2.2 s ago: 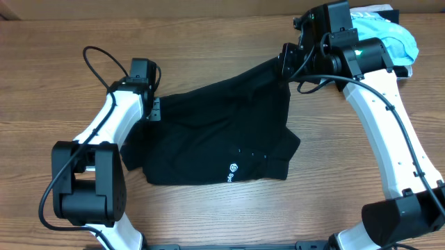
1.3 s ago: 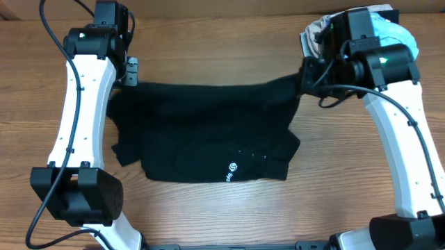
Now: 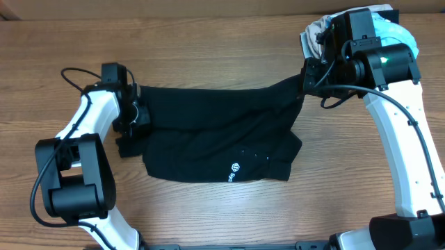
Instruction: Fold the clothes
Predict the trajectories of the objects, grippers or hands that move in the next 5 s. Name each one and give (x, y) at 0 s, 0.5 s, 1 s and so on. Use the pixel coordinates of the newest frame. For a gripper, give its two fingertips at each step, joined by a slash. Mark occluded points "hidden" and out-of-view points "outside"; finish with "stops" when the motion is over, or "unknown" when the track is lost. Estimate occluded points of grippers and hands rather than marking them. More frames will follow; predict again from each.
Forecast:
black polo shirt: (213, 131) (213, 131) (213, 131) (213, 131) (213, 131) (213, 131) (213, 130) (213, 130) (213, 118) (210, 97) (206, 112)
robot's left gripper: (135, 126)/(149, 122) (139, 125)/(147, 122) (139, 110)/(140, 110) (132, 118)/(146, 115) (133, 122)/(147, 118) (136, 127)/(148, 123) (138, 126)/(146, 124) (142, 125)/(142, 125) (129, 89)/(129, 89) (60, 32)/(60, 32) outside
robot's right gripper: (302, 87)/(302, 87) (302, 85)/(302, 85) (302, 85)/(302, 85) (302, 85)/(302, 85) (302, 85)/(302, 85) (302, 85)/(302, 85) (302, 84)/(302, 84) (302, 84)/(302, 84) (302, 73)/(302, 73) (341, 44)/(341, 44) (398, 74)/(398, 74)

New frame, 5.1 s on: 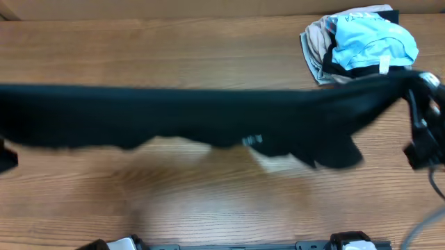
black polo shirt: (205, 115) (186, 65) (167, 14) (193, 46) (202, 66) (206, 83) (210, 103) (209, 113) (203, 104) (199, 103) (199, 103)
robot's left gripper: outside outside outside (48, 41)/(48, 41) (88, 96)/(88, 96) (88, 131)/(88, 131) (112, 179)/(112, 179) (115, 177)/(115, 177) (107, 170)/(107, 169) (100, 153)/(100, 153) (102, 148)/(102, 148)
robot's right gripper: (411, 83)/(411, 83) (373, 20)/(373, 20) outside (318, 7)/(318, 7) (308, 64)/(308, 64) (311, 100)/(312, 100) (315, 167)/(315, 167) (309, 147)/(309, 147) (296, 109)/(296, 110) (283, 94)/(283, 94) (282, 79)/(282, 79)

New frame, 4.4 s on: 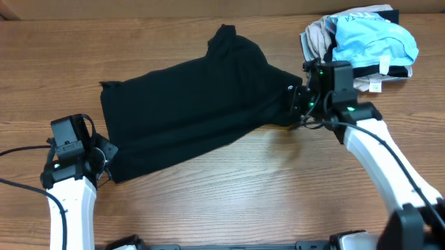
robot's left gripper: (101, 154)/(101, 154) (101, 149)/(101, 149) (100, 143)/(101, 142) (86, 146)/(105, 120) (84, 127)/(111, 103) (110, 152)/(137, 131) (114, 169)/(137, 148) (113, 173)/(132, 156) (114, 166)/(125, 157) (120, 163)/(120, 163) (120, 162)/(120, 162)
robot's right gripper: (285, 96)/(285, 96) (282, 82)/(282, 82) (279, 74)/(279, 74) (265, 75)/(292, 76) (273, 85)/(302, 86) (279, 101)/(309, 106) (280, 100)/(308, 105) (277, 102)/(304, 108) (277, 101)/(303, 107) (277, 101)/(299, 107) (278, 107)/(298, 117)

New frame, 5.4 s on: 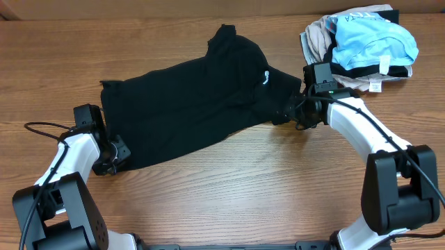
black polo shirt: (199, 101) (200, 102) (200, 103) (202, 105) (211, 114) (213, 116) (213, 116) (213, 116) (213, 116) (214, 115) (215, 112)
robot's right gripper: (284, 111)/(293, 116) (299, 117)/(303, 120) (291, 115)/(305, 122) (298, 127)/(299, 128) (302, 158)/(306, 160) (303, 134)/(319, 141) (307, 112)/(327, 120) (308, 112)/(320, 116) (310, 118)/(315, 120) (315, 97)/(315, 97) (324, 87)/(324, 87)

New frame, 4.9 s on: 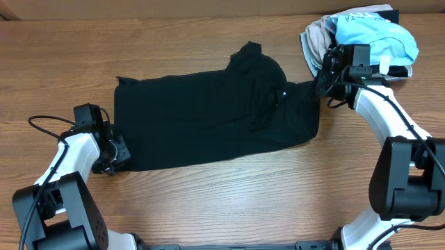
black polo shirt: (215, 112) (216, 112) (218, 113) (219, 114) (219, 114) (218, 118) (218, 119) (218, 119) (218, 119) (225, 127) (227, 132)
robot's left gripper: (119, 162)/(119, 161) (119, 162)/(119, 161) (119, 161)/(119, 160) (119, 161)/(119, 160) (118, 162)/(118, 162) (121, 171)/(122, 171) (96, 157)/(116, 143) (90, 149)/(113, 134) (89, 145)/(112, 129) (94, 148)/(117, 133) (93, 142)/(118, 129)
robot's right gripper: (320, 84)/(320, 84) (307, 97)/(336, 106) (290, 136)/(314, 146) (295, 141)/(304, 144) (308, 163)/(314, 165) (305, 151)/(319, 157) (291, 125)/(314, 129) (289, 127)/(309, 129) (295, 139)/(318, 143) (302, 163)/(328, 173) (303, 173)/(331, 186)

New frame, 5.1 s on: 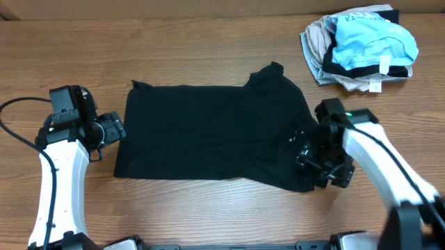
robot's left gripper: (94, 140)/(119, 127) (85, 96)/(119, 87) (107, 61)/(135, 56) (126, 79)/(141, 73) (136, 87)/(150, 81) (134, 87)/(146, 81) (146, 85)/(146, 85) (145, 91)/(145, 91) (141, 81)/(141, 81) stops
robot's right gripper: (304, 169)/(333, 184) (306, 106)/(341, 114) (298, 49)/(332, 47) (288, 62)/(317, 59) (287, 62)/(316, 59) (282, 63)/(308, 59) (275, 61)/(298, 60) (270, 63)/(290, 64) (264, 69)/(281, 69) (265, 74)/(282, 75) (273, 74)/(278, 74)

